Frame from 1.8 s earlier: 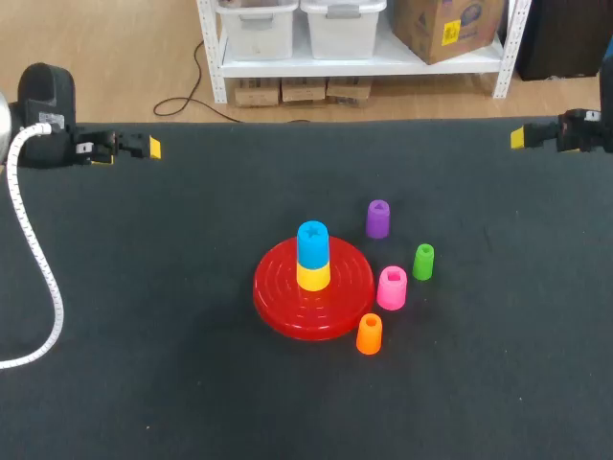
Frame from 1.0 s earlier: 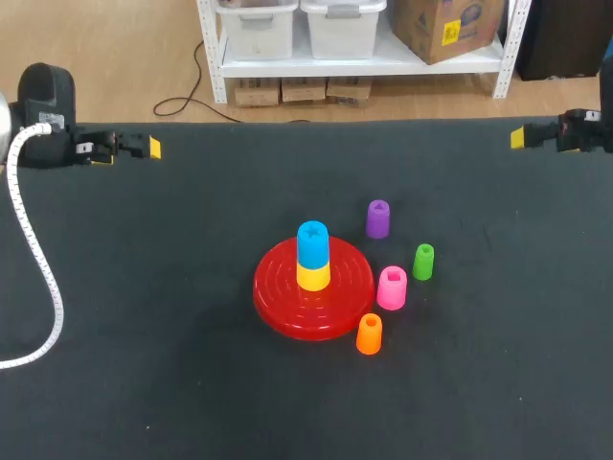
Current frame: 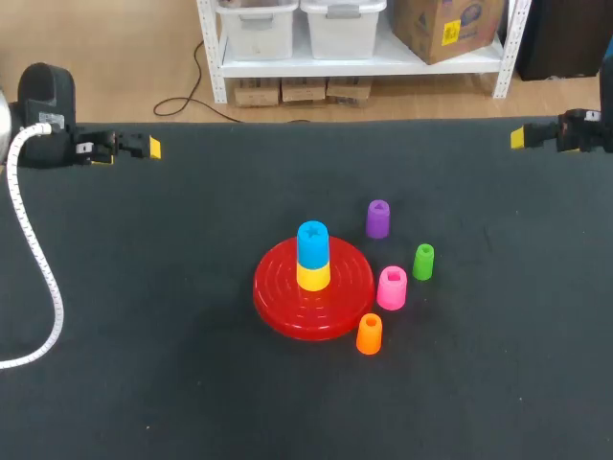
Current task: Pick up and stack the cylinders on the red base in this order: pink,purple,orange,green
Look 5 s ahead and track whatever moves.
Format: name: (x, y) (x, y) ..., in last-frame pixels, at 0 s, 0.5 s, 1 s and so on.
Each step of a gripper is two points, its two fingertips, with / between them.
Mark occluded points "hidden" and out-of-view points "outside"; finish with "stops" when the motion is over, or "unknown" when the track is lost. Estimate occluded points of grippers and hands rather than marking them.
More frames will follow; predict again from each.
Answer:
robot's left gripper: (112, 158)/(156, 153) (137, 153)/(179, 155) (179, 180)/(209, 205) (182, 181)/(190, 222) (171, 180)/(175, 221) (171, 188)/(177, 231) (164, 183)/(174, 223) stops

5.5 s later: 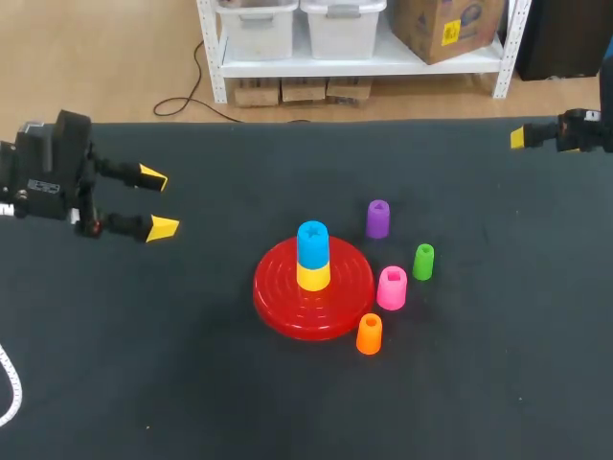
pink cylinder: (392, 288) (392, 288) (392, 288) (392, 288) (392, 288) (392, 288) (392, 288) (392, 288) (392, 288) (388, 278) (385, 258)
robot's right gripper: (515, 142)/(558, 145) (462, 165)/(506, 157) (380, 227)/(422, 202) (374, 274)/(417, 242) (379, 288)/(424, 257) (373, 289)/(417, 258) (375, 289)/(410, 263) (378, 283)/(400, 267) (383, 283)/(403, 268) (382, 280)/(399, 268) (377, 250)/(394, 237)

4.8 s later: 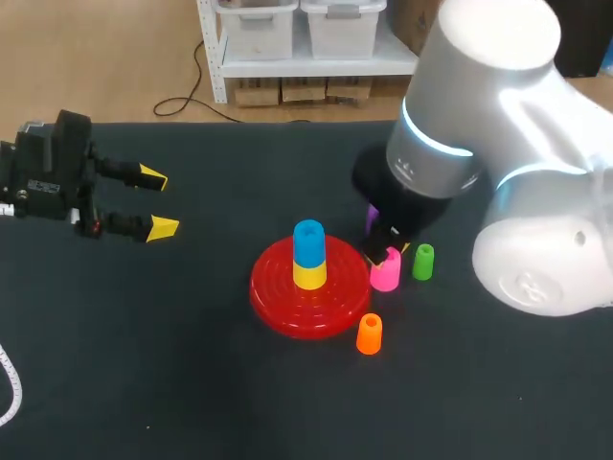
pink cylinder: (385, 269) (374, 226) (347, 196) (315, 181) (299, 185) (299, 201) (306, 212) (308, 217) (308, 224) stops
robot's right gripper: (378, 262)/(395, 249) (365, 219)/(383, 205) (333, 173)/(350, 160) (301, 165)/(317, 150) (289, 180)/(305, 166) (284, 193)/(300, 178) (294, 207)/(311, 192) (297, 210)/(314, 195) (300, 218)/(316, 203) (293, 219)/(311, 203) (304, 183)/(350, 152)

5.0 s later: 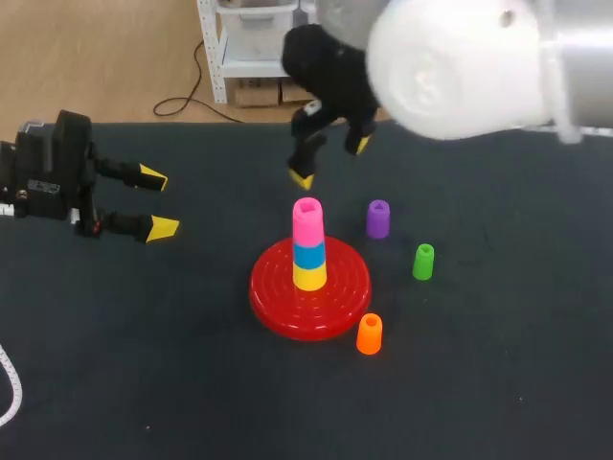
purple cylinder: (378, 219) (378, 219) (378, 219) (378, 219) (378, 219) (378, 219) (378, 219) (375, 205) (371, 190) (363, 177) (336, 174)
robot's right gripper: (304, 183)/(350, 152) (377, 193)/(420, 164) (383, 236)/(421, 206) (379, 236)/(417, 206) (370, 220)/(409, 194) (359, 214)/(398, 190) (366, 213)/(385, 201) (371, 213)/(387, 203) (372, 206)/(386, 197) (358, 162)/(373, 152) (329, 147)/(344, 136)

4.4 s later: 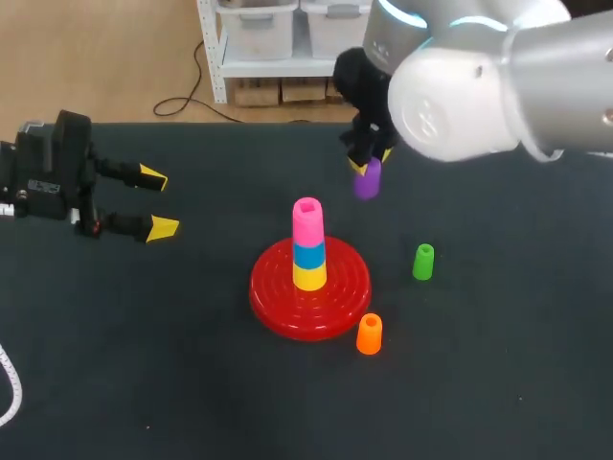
purple cylinder: (368, 178) (342, 174) (316, 170) (309, 185) (310, 197) stops
robot's right gripper: (362, 170)/(376, 161) (337, 148)/(351, 137) (308, 160)/(322, 148) (300, 174)/(313, 161) (301, 190)/(315, 176) (297, 187)/(310, 173) (297, 186)/(310, 172) (297, 199)/(310, 184) (282, 178)/(309, 149) (306, 194)/(337, 148) (343, 243)/(365, 192)

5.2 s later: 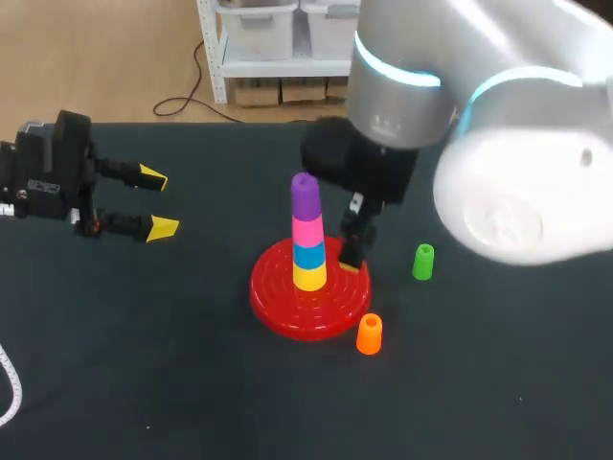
orange cylinder: (370, 333) (370, 333) (370, 333) (370, 333) (370, 333) (370, 333) (370, 333) (369, 333) (366, 306) (361, 237) (342, 177)
robot's right gripper: (351, 265)/(372, 213) (363, 306)/(384, 257) (365, 336)/(385, 283) (361, 347)/(382, 294) (363, 332)/(374, 307) (364, 328)/(373, 308) (366, 328)/(374, 309) (365, 331)/(373, 315) (361, 311)/(369, 295) (358, 236)/(367, 221) (357, 140)/(366, 125)

